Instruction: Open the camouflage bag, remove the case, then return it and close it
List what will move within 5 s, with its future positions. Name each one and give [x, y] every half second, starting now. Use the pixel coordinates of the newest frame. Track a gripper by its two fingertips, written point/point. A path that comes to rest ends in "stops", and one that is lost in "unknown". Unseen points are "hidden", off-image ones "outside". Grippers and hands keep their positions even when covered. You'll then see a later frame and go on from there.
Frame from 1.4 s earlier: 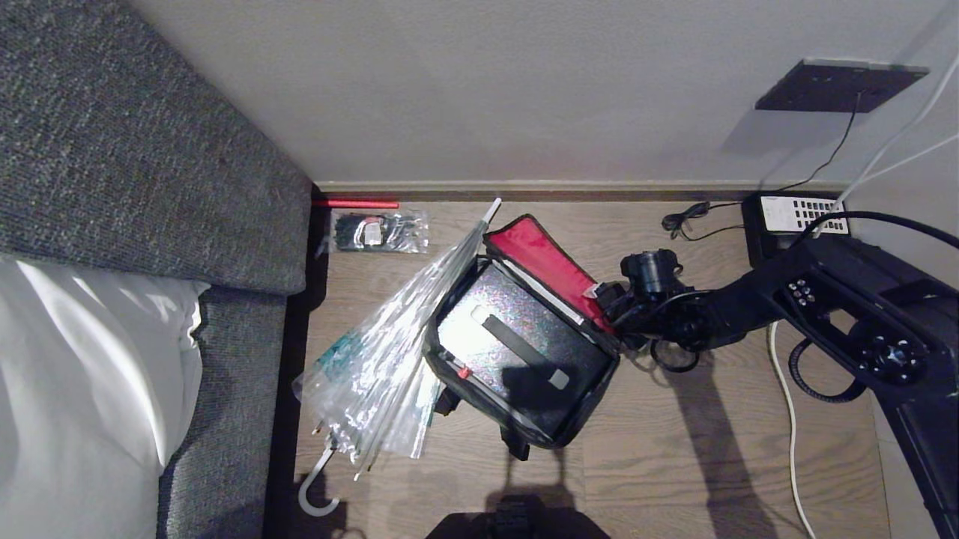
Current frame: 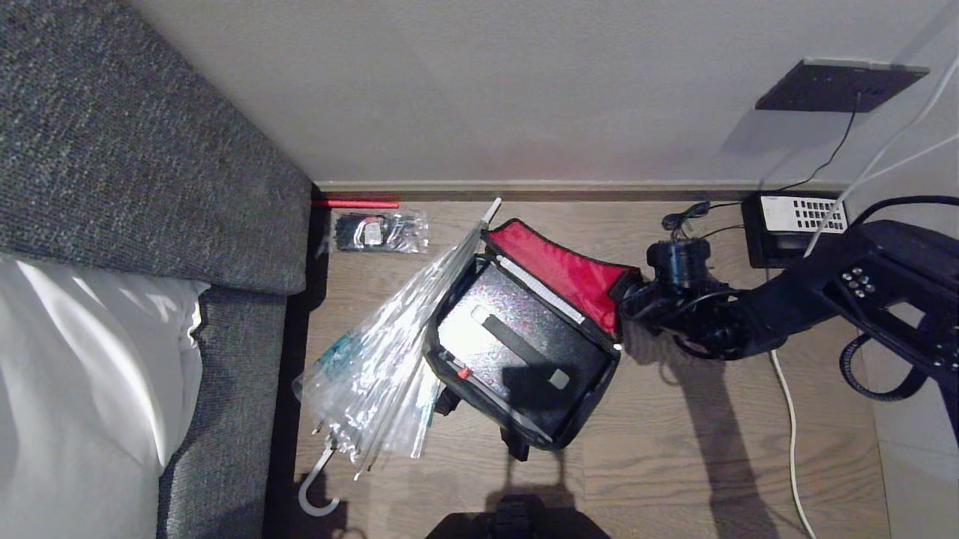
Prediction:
black gripper with white fingers: [616, 298]/[620, 293] [614, 331]/[618, 325] [612, 364]/[616, 357] [612, 406]/[618, 393] [618, 423]/[629, 404] [613, 312]/[623, 307] [608, 308]/[621, 300] [603, 304]/[619, 294] [602, 293]/[615, 286] stops

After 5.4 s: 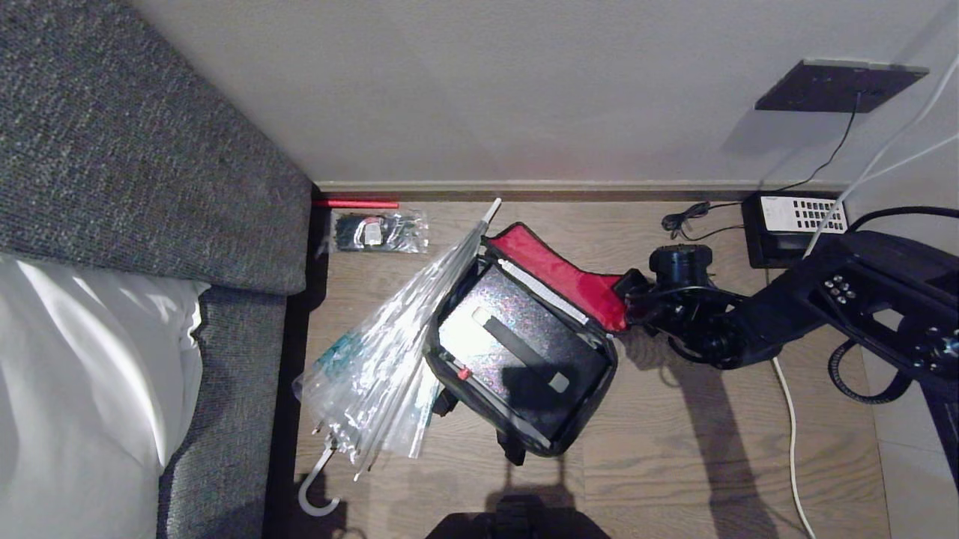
camouflage bag with red lining: [524, 343] [533, 328] [533, 323] [533, 326] [532, 330] [528, 334] [521, 344] [514, 358] stops
black gripper with white fingers: [614, 296]/[619, 292] [603, 295]/[608, 289] [595, 322]/[599, 316] [590, 338]/[595, 332] [580, 357]/[585, 351] [562, 380]/[568, 374] [545, 412]/[553, 406] [540, 459]/[565, 422] [541, 430]/[571, 401] [508, 302]/[512, 295] [475, 308]/[480, 302]

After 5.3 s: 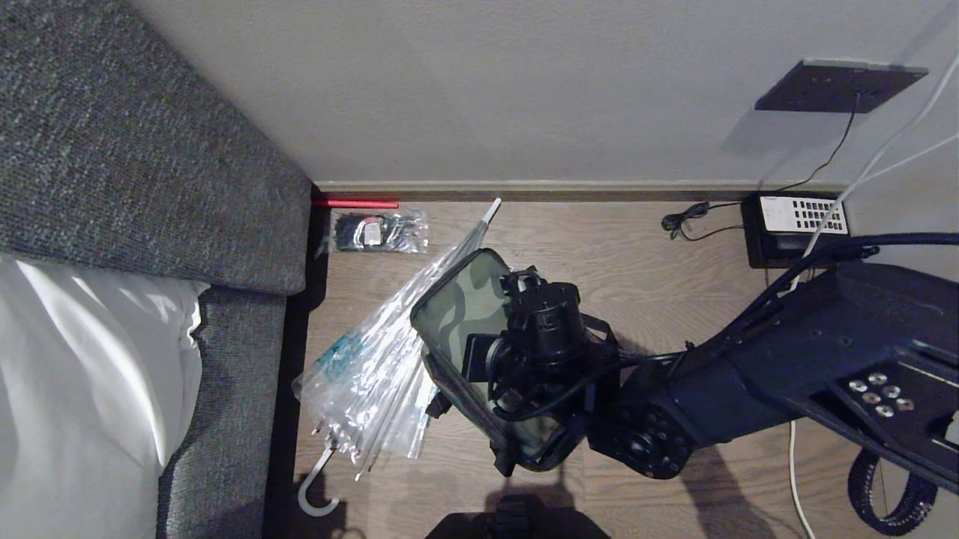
black gripper with white fingers: [470, 346]/[477, 340] [466, 351]/[472, 345] [462, 356]/[468, 350] [460, 362]/[466, 356] [478, 375]/[484, 369] [483, 358]/[489, 352] [532, 322]/[538, 316] [556, 325]/[562, 319] [566, 331]/[572, 325] [556, 336]/[562, 330] [553, 329]/[559, 323]

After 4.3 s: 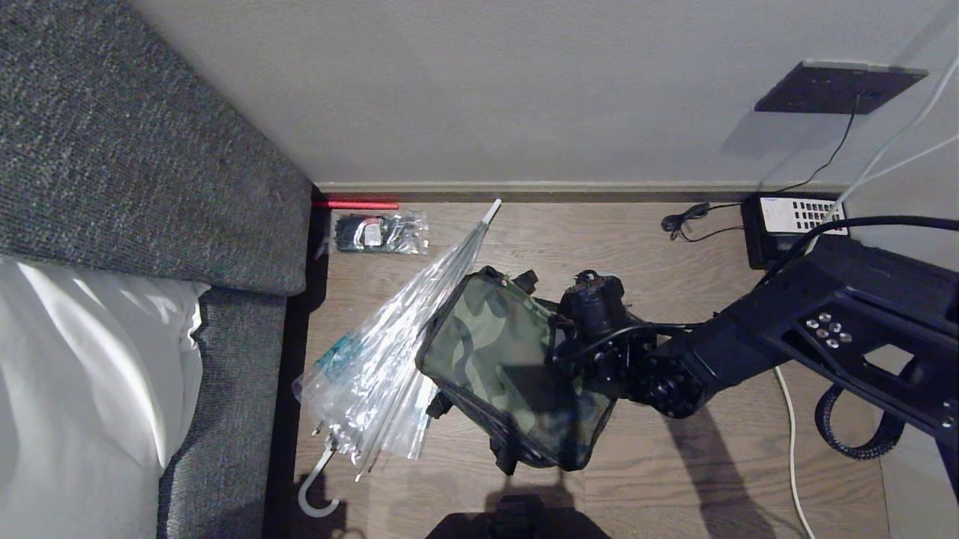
black gripper with white fingers: [557, 338]/[563, 332] [554, 332]/[560, 326] [551, 325]/[557, 319] [545, 327]/[551, 321] [536, 346]/[542, 340] [545, 363]/[551, 357] [564, 351]/[570, 345] [680, 405]/[682, 397] [856, 512]/[853, 499] outside outside

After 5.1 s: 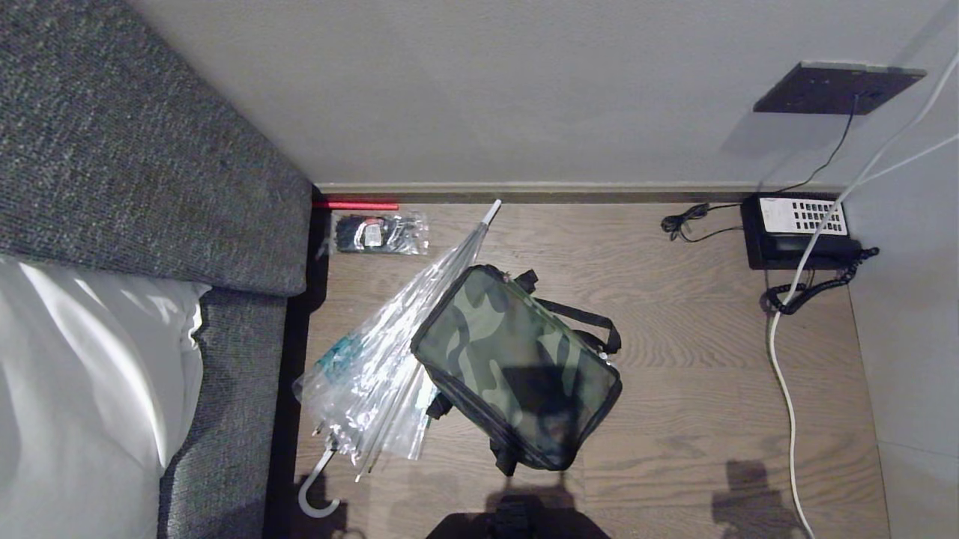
camouflage bag with red lining: [515, 367] [515, 367] [515, 367] [515, 367] [515, 368] [515, 378] [514, 393] [514, 411] [514, 430] [514, 451] [514, 469]

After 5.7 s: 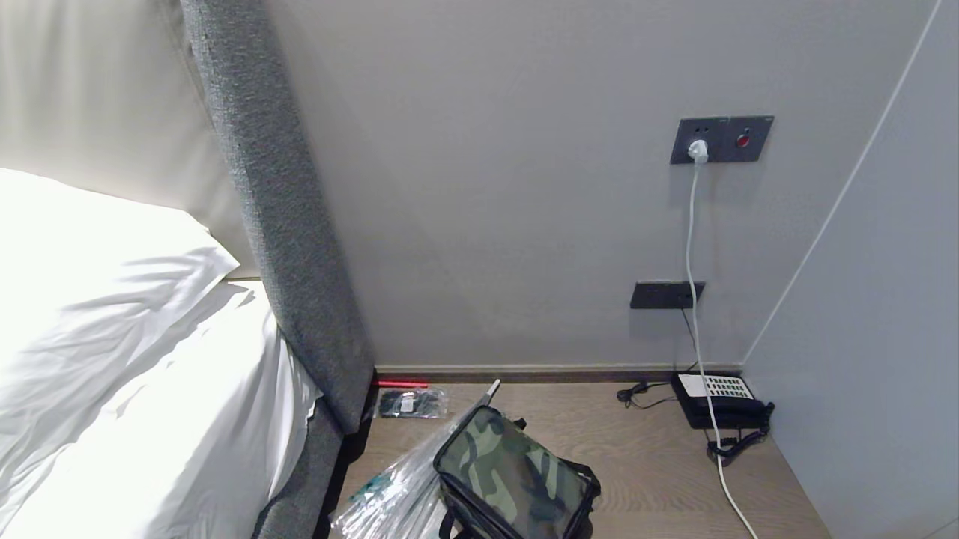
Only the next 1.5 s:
camouflage bag with red lining: [515, 493] [517, 509] [517, 517] [517, 518]

